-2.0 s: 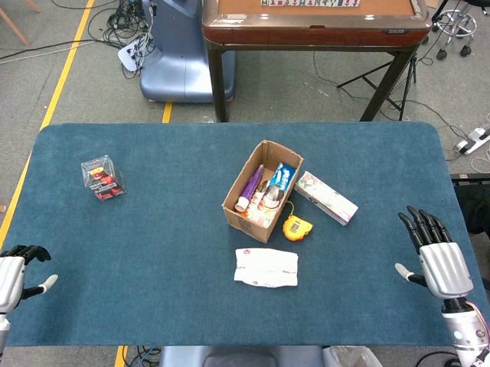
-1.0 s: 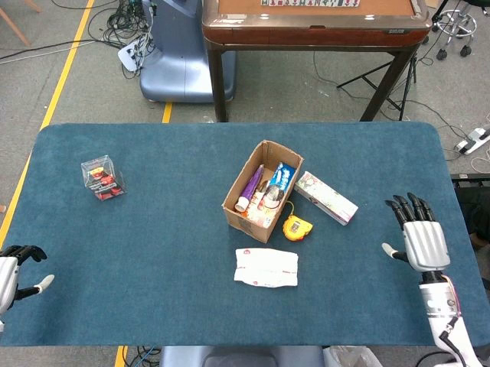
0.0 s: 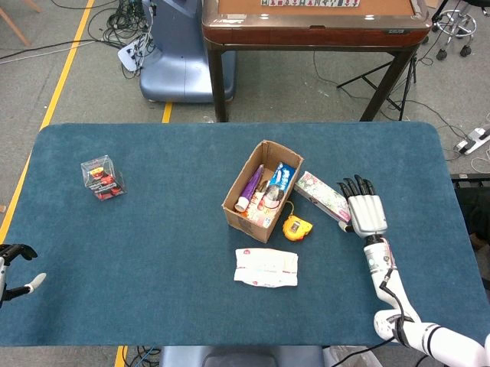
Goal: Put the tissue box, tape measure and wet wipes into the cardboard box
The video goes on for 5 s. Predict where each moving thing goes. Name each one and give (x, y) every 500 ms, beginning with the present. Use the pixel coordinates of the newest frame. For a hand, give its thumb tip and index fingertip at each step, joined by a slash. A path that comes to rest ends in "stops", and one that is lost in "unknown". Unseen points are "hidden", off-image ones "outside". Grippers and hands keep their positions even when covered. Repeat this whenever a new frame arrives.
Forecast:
floral pink and white tissue box: (326, 198) (326, 198) (329, 197) (333, 196) (333, 196) (333, 196) (330, 195) (342, 193) (356, 186) (343, 174) (310, 167)
right robot hand: (339, 222)/(338, 183) (332, 221)/(331, 183) (343, 215)/(343, 177) (353, 209)/(355, 171) (333, 213)/(333, 176) (328, 212)/(329, 178) (327, 206)/(328, 181) (340, 204)/(340, 179) (356, 200)/(350, 172) (345, 191)/(331, 162) (311, 185)/(296, 158)

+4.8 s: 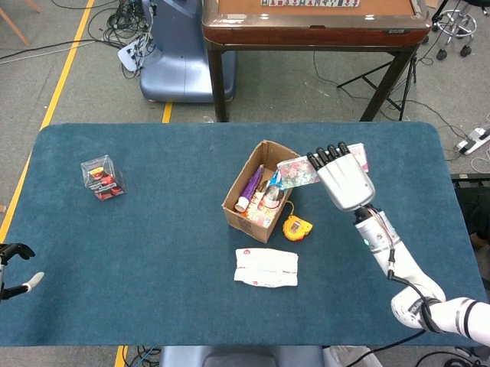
floral pink and white tissue box: (322, 166) (292, 168) (275, 169) stops
left robot hand: (43, 273)/(34, 255) (39, 272)/(29, 254) (38, 271)/(28, 253) (37, 271)/(27, 254) (38, 271)/(28, 254) (38, 271)/(28, 254) (34, 271)/(23, 253) (30, 271)/(19, 253) stops
right robot hand: (325, 183)/(309, 155) (290, 188)/(276, 161) (278, 189)/(266, 165) (274, 194)/(261, 163) (290, 213)/(277, 182) (308, 226)/(296, 198) (314, 237)/(298, 209) (309, 238)/(292, 210) (302, 240)/(285, 212) (299, 240)/(283, 212) (296, 244)/(279, 215)

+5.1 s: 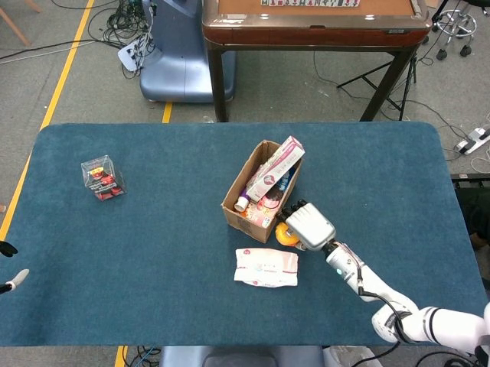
yellow tape measure: (289, 233) (281, 230) (267, 208) (263, 185) (254, 194) (250, 197) stops
right robot hand: (296, 245)/(278, 216) (289, 242)/(269, 213) (273, 219)/(256, 191) (268, 197)/(255, 168) (264, 203)/(249, 172) (268, 228)/(252, 201) (268, 263)/(250, 240) (261, 282)/(242, 264) (253, 287)/(236, 273) (240, 283)/(222, 270) (241, 281)/(224, 268)

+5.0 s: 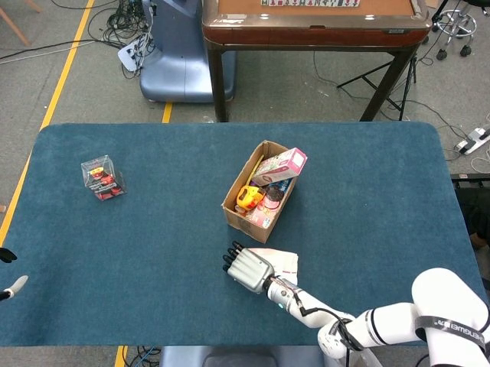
white wet wipes pack: (266, 268) (270, 268) (283, 268) (296, 268) (303, 268) (303, 268) (303, 268) (304, 270) (305, 273) (306, 273) (293, 261)
left robot hand: (27, 277)/(16, 258) (28, 274)/(18, 256) (33, 274)/(22, 256) stops
right robot hand: (241, 281)/(224, 268) (252, 284)/(234, 269) (270, 291)/(253, 274) (287, 290)/(269, 269) (304, 289)/(283, 261) (313, 287)/(291, 252) (312, 285)/(290, 251) (309, 286)/(287, 252) (309, 287)/(288, 254) (307, 286)/(289, 253) (293, 278)/(274, 241)

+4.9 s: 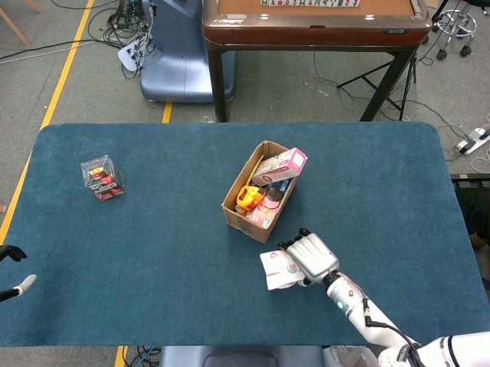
white wet wipes pack: (297, 265) (276, 242) (260, 213) (270, 190) (274, 185) (272, 184) (260, 190) stops
left robot hand: (36, 275)/(26, 257) (34, 275)/(24, 257) (33, 274)/(23, 256) (30, 274)/(19, 255) (29, 274)/(19, 256) (29, 274)/(18, 256) (28, 274)/(17, 256) (32, 275)/(22, 256) (39, 276)/(30, 257) (43, 276)/(34, 257) (49, 276)/(41, 258)
right robot hand: (297, 282)/(279, 245) (278, 259)/(256, 222) (259, 228)/(240, 193) (262, 205)/(247, 171) (262, 200)/(249, 169) (259, 196)/(248, 167) (253, 200)/(245, 168) (291, 214)/(283, 174) (359, 239)/(353, 192) (393, 254)/(397, 208) (409, 260)/(419, 217)

